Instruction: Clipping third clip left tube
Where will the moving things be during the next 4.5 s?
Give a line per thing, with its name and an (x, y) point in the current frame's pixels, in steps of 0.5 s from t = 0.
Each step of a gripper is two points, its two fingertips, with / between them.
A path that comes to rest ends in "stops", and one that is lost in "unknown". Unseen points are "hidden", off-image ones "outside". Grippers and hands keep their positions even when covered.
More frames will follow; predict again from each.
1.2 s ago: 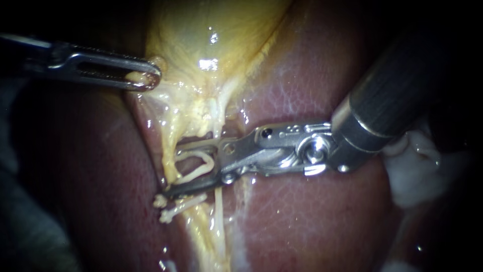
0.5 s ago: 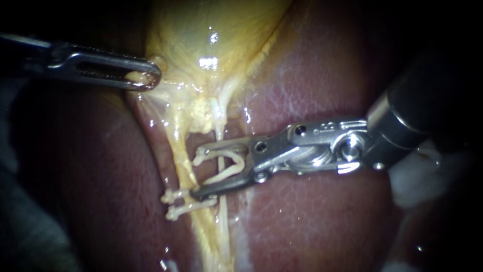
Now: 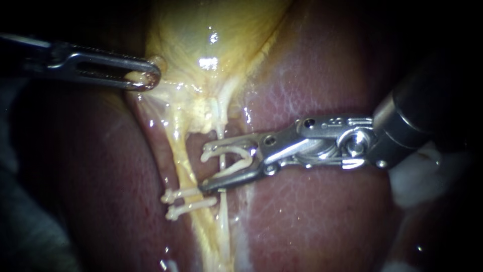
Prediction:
white surgical clip: (226, 162) (223, 158) (203, 162) (185, 167) (177, 172) (180, 174) (182, 170) (184, 167) (180, 157) (177, 150)
right gripper: (204, 147)/(199, 187) (201, 143)/(200, 179) (182, 152)/(181, 183) (162, 159)/(161, 187) (149, 167)/(154, 192) (149, 165)/(158, 196) (153, 161)/(162, 192) (158, 158)/(165, 187) (152, 150)/(159, 178) (147, 143)/(154, 171)

